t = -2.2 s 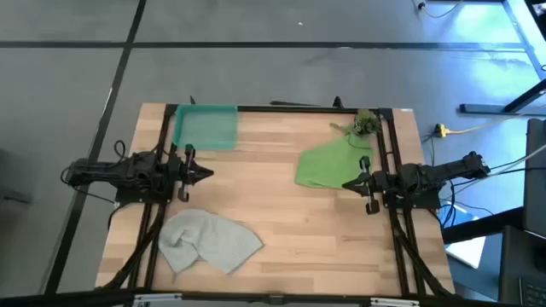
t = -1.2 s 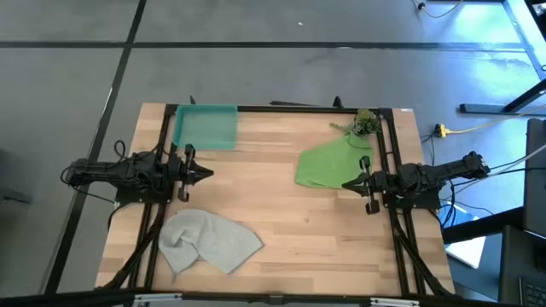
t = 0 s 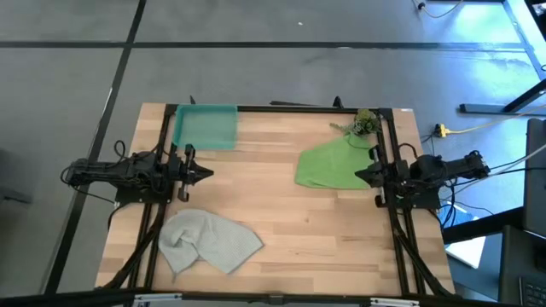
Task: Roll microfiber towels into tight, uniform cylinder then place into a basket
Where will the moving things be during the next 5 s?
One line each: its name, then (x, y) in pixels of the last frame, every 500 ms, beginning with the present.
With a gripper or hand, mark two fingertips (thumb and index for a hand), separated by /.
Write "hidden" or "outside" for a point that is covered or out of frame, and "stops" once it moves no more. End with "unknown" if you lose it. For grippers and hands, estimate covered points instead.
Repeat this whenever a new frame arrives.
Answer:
robot's left gripper: (214, 173)/(214, 174) (214, 173)/(214, 174) (214, 173)/(214, 174) (214, 172)/(214, 174) (214, 172)/(213, 173) (224, 169)/(224, 170) (235, 169)/(235, 170) stops
robot's right gripper: (355, 173)/(355, 173) (359, 159)/(359, 159) (359, 160)/(359, 159) (346, 164)/(346, 164) (343, 151)/(345, 149) (345, 138)/(350, 135) (348, 139)/(354, 137) (349, 141)/(354, 139) (347, 143)/(353, 140) (351, 143)/(355, 140) (354, 142)/(355, 142)

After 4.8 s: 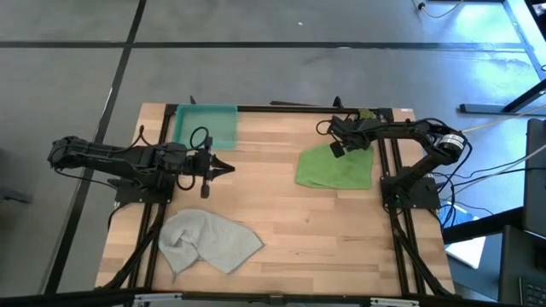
green microfiber towel: (337, 165) (337, 165) (325, 169) (310, 176) (307, 177) (306, 175) (306, 175) (306, 175) (306, 174) (303, 173) (299, 170)
robot's left gripper: (235, 169)/(235, 170) (235, 168)/(235, 170) (235, 168)/(235, 169) (246, 173)/(246, 174) (257, 175)/(257, 175) (264, 158)/(265, 162) (283, 149)/(285, 153) (290, 141)/(293, 144) (288, 134)/(290, 138) (286, 134)/(289, 137) (282, 130)/(285, 133)
robot's right gripper: (353, 143)/(356, 141) (348, 139)/(348, 139) (322, 133)/(322, 133) (300, 141)/(300, 141) (298, 139)/(298, 139) (296, 135)/(296, 135) (295, 135)/(295, 135) (295, 134)/(295, 134) stops

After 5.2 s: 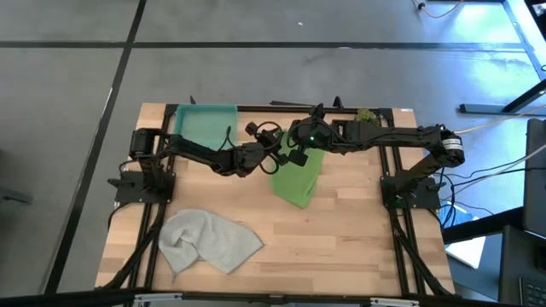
green microfiber towel: (298, 169) (295, 166) (276, 143) (274, 137) (279, 147) (281, 164) (282, 172) (282, 174) stops
robot's left gripper: (281, 127)/(284, 130) (282, 126)/(282, 126) (275, 106)/(275, 106) (283, 123)/(283, 123) (285, 167)/(285, 167) (283, 195)/(283, 195) (284, 207)/(283, 207) (284, 205)/(284, 208) (286, 191)/(286, 196) (258, 162)/(260, 166) (261, 157)/(263, 160)
robot's right gripper: (291, 132)/(291, 132) (291, 127)/(291, 127) (297, 103)/(297, 103) (303, 119)/(303, 119) (305, 162)/(305, 162) (306, 194)/(306, 194) (307, 204)/(307, 203) stops

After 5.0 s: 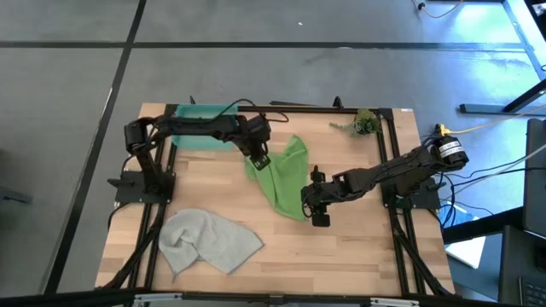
green microfiber towel: (282, 177) (282, 177) (282, 177) (282, 180) (282, 185) (282, 187) (282, 188) (282, 188) (282, 188) (283, 186) (287, 177)
passerby's hand: outside outside outside outside outside (43, 108)/(44, 115) (57, 94)/(59, 101) (78, 68)/(80, 76) (82, 39)/(84, 46) (34, 10)/(39, 16) outside
robot's left gripper: (261, 157)/(263, 160) (260, 162)/(262, 164) (261, 164)/(262, 167) (261, 178)/(261, 178) (251, 202)/(251, 202) (250, 204)/(251, 206) (253, 196)/(254, 200) (251, 175)/(253, 179) (255, 180)/(257, 184) (252, 185)/(254, 188) (251, 187)/(253, 190)
robot's right gripper: (306, 207)/(305, 200) (306, 207)/(305, 200) (305, 207)/(305, 200) (305, 203)/(305, 195) (303, 196)/(304, 188) (303, 195)/(304, 188) (300, 181)/(301, 174) (294, 168)/(294, 161) (290, 147)/(291, 141) (289, 140)/(290, 134) (294, 128)/(296, 121)

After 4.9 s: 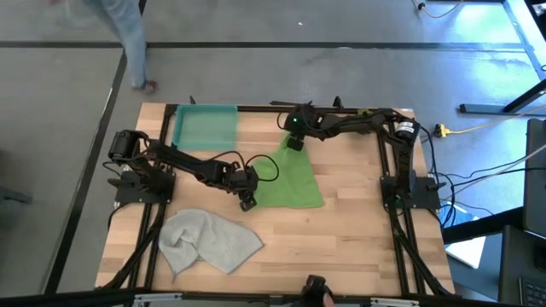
green microfiber towel: (288, 177) (286, 175) (286, 174) (286, 174) (286, 174) (286, 174) (286, 174) (285, 174) (283, 173) (279, 170) (276, 167)
robot's left gripper: (251, 187)/(253, 191) (250, 186)/(252, 189) (246, 198)/(248, 201) (246, 202)/(248, 204) (247, 202)/(248, 205) (247, 201)/(249, 204) (247, 200)/(249, 203) (247, 200)/(249, 203) (247, 201)/(249, 204) (247, 198)/(249, 201) (256, 199)/(256, 200)
robot's right gripper: (293, 128)/(295, 122) (291, 133)/(293, 126) (305, 169)/(306, 162) (315, 186)/(316, 179) (326, 200)/(327, 193) (324, 202)/(325, 195) (323, 203)/(323, 197) (322, 201)/(323, 196) (310, 196)/(310, 196) (298, 176)/(298, 176) (296, 162)/(296, 162)

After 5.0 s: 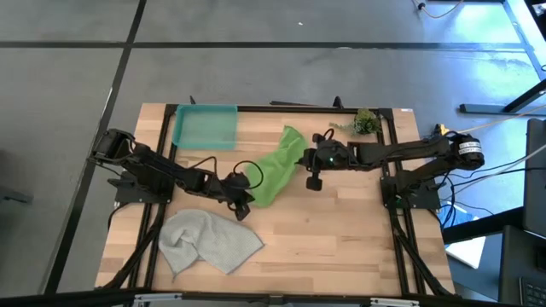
green microfiber towel: (276, 167) (276, 160) (278, 157) stops
robot's left gripper: (256, 199)/(256, 200) (258, 172)/(259, 172) (253, 159)/(253, 159) (250, 153)/(253, 156) (251, 157)/(253, 161) (249, 161)/(251, 165) (250, 167)/(253, 170) (252, 164)/(255, 167) (254, 165)/(257, 169) (249, 156)/(252, 159) (249, 154)/(253, 156)
robot's right gripper: (296, 162)/(296, 162) (299, 155)/(299, 155) (299, 155)/(299, 155) (300, 151)/(300, 151) (305, 141)/(305, 141) stops

